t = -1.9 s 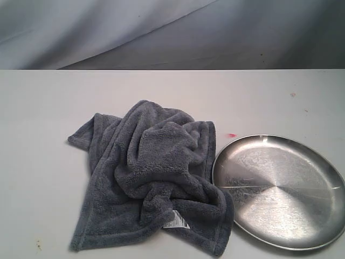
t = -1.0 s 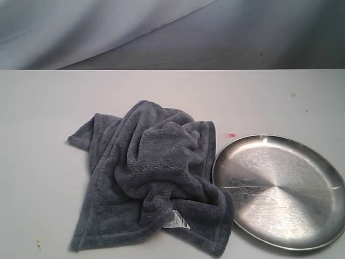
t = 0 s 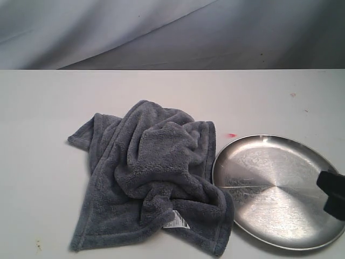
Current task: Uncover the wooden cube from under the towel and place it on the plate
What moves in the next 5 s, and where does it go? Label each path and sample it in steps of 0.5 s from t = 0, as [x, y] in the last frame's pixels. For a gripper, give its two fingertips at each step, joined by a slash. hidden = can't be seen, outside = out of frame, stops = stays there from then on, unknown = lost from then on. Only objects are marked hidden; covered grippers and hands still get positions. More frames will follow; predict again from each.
robot's right gripper: [326, 179]/[326, 179] [278, 168]/[278, 168] [255, 144]/[255, 144] [222, 104]/[222, 104] [172, 97]/[172, 97] [124, 129]/[124, 129] [137, 201]/[137, 201] [239, 202]/[239, 202] [274, 153]/[274, 153] [242, 118]/[242, 118] [201, 91]/[201, 91]

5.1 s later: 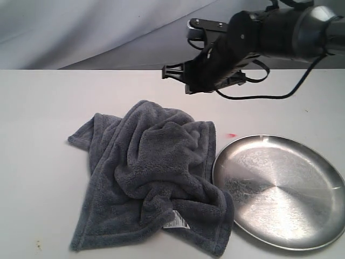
robot's right gripper: [187, 91]/[187, 91] [136, 118]/[136, 118] [114, 177]/[114, 177] [134, 212]/[134, 212] [212, 227]/[212, 227] [254, 212]/[254, 212] [255, 191]/[255, 191] [215, 171]/[215, 171] [189, 136]/[189, 136] [185, 130]/[185, 130] [164, 133]/[206, 132]

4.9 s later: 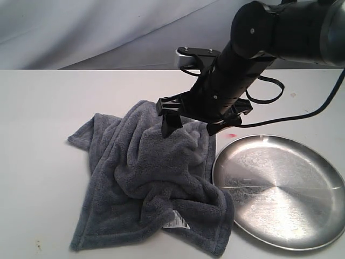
grey towel: [153, 178] [153, 178] [153, 178] [153, 177] [153, 177] [152, 169] [160, 139] [176, 102] [188, 72] [186, 73] [184, 83]
robot's right gripper: [164, 133]/[206, 132] [164, 147]/[204, 146] [162, 148]/[200, 148] [169, 144]/[182, 145] [177, 129]/[178, 129] [172, 96]/[173, 96] [175, 46]/[176, 46] outside outside outside outside

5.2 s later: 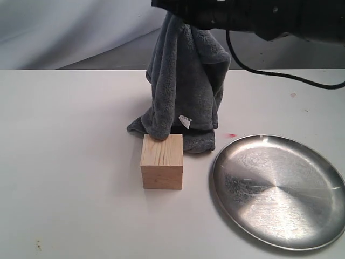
grey towel: [183, 87] [183, 103] [182, 111] stops
robot's right gripper: [178, 6]/[179, 6] [179, 49]/[180, 49] [180, 94]/[181, 94] [180, 105]/[182, 105] [169, 110]/[207, 117] [167, 92]/[209, 101] [169, 133]/[219, 127] [148, 141]/[202, 143] [133, 137]/[188, 143] [136, 140]/[189, 137] [136, 147]/[187, 143]

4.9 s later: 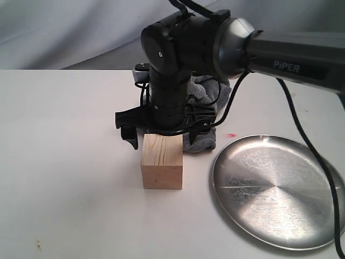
wooden cube: [162, 161] [162, 161] [162, 161] [162, 161] [163, 163] [165, 166] [216, 154] [272, 144] [279, 148] [261, 159] [259, 160]
robot's right gripper: [136, 146]/[188, 142] [135, 152]/[185, 149] [135, 162]/[183, 158] [136, 160]/[184, 157] [144, 163]/[182, 160] [144, 165]/[184, 160] [135, 130]/[184, 114] [250, 149]/[303, 140] [247, 142]/[293, 141] [234, 154]/[275, 152] [233, 154]/[274, 154]

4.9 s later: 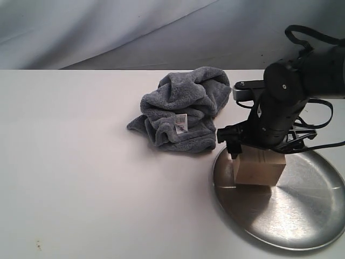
robot's right gripper: [234, 154]/[274, 153] [234, 159]/[280, 158] [239, 147]/[288, 146] [258, 142]/[316, 137] [287, 183]/outside [313, 191]/[332, 191] [335, 191]/[335, 191] outside outside stops

